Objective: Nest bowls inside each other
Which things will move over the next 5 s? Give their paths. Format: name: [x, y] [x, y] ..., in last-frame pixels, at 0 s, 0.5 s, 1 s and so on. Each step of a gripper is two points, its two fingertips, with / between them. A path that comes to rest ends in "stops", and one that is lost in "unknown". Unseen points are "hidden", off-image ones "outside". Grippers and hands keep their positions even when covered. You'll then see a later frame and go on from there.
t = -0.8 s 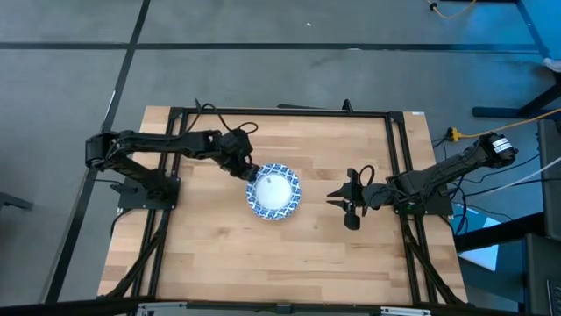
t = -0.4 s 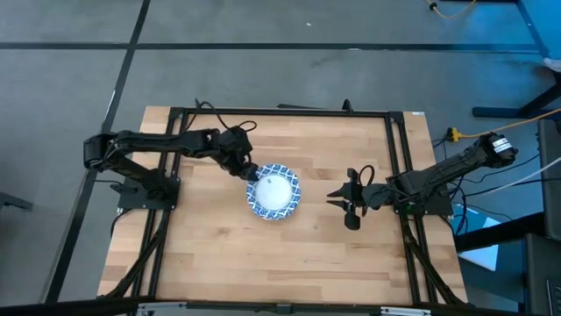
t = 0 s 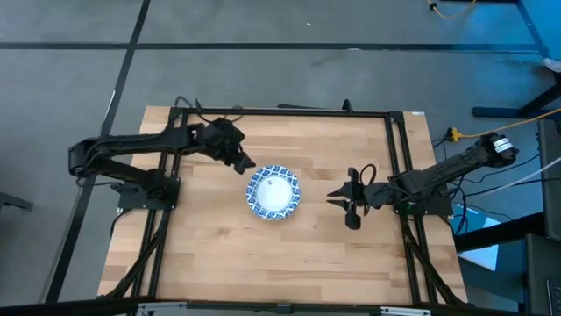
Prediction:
robot's left gripper: [251, 163]/[255, 167] [231, 129]/[234, 137] [211, 120]/[216, 128] [214, 132]/[218, 140] [214, 140]/[218, 147] [215, 144]/[219, 150] stops
robot's right gripper: [327, 201]/[327, 196] [335, 166]/[336, 160] [344, 153]/[346, 149] [345, 156]/[347, 152] [346, 161]/[348, 157] [345, 164]/[347, 160] [345, 165]/[347, 161] stops

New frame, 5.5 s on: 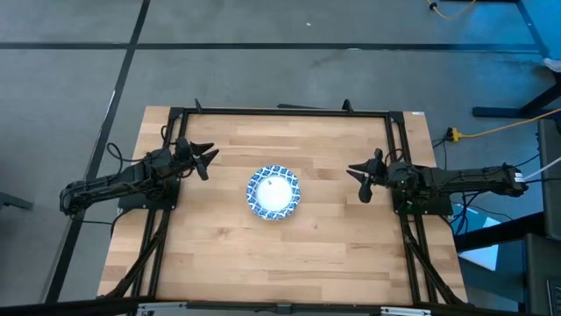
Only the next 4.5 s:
robot's right gripper: [347, 171]/[348, 167] [349, 174]/[350, 170] [345, 168]/[347, 164] [350, 158]/[353, 154] [350, 158]/[353, 155] [353, 154]/[355, 151] stops

